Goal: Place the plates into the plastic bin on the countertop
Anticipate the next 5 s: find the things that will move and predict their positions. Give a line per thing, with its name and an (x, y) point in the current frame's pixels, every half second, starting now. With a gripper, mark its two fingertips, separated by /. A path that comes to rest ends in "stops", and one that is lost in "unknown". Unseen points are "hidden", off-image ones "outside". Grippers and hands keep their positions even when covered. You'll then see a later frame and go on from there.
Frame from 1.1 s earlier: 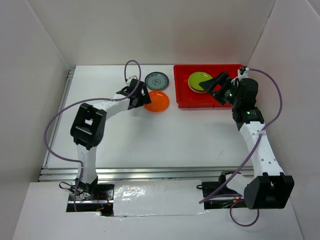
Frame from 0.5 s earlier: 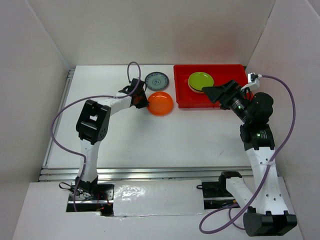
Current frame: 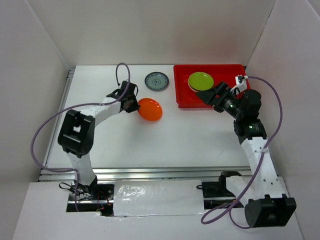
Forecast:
orange plate: (150, 109) (146, 105) (143, 100) (142, 100) (142, 101) (154, 92) (199, 75) (201, 81) stops
robot's left gripper: (137, 109)/(138, 109) (133, 99)/(133, 98) (128, 100)/(128, 100) (128, 103)/(128, 102) (128, 102)/(128, 102) (119, 104)/(131, 96) (116, 106)/(128, 97) (119, 103)/(131, 95) (135, 88)/(146, 81) (140, 88)/(150, 82) (144, 84)/(149, 81)
robot's right gripper: (197, 93)/(205, 99) (168, 106)/(176, 111) (157, 103)/(163, 107) (158, 100)/(164, 104) (155, 98)/(158, 100) (163, 96)/(163, 96) (212, 76)/(212, 76) (208, 73)/(213, 86) (214, 62)/(222, 75) (200, 86)/(208, 95) (200, 93)/(208, 101)

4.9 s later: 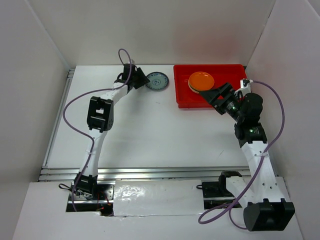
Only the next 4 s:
blue patterned plate: (157, 81) (158, 81) (149, 88) (154, 105) (152, 106) (187, 81) (201, 82) stops
robot's left gripper: (143, 85)/(149, 81) (147, 84)/(147, 83) (132, 88)/(132, 88) (141, 102)/(142, 101) (138, 101)/(138, 100) (121, 107)/(136, 101) (111, 116)/(128, 113) (102, 113)/(121, 111) (71, 110)/(91, 103)
robot's right gripper: (200, 92)/(208, 99) (199, 96)/(206, 103) (183, 99)/(192, 106) (163, 101)/(172, 106) (164, 104)/(164, 104) (201, 85)/(201, 85) (208, 79)/(214, 90) (217, 62)/(230, 74) (240, 114)/(259, 120)

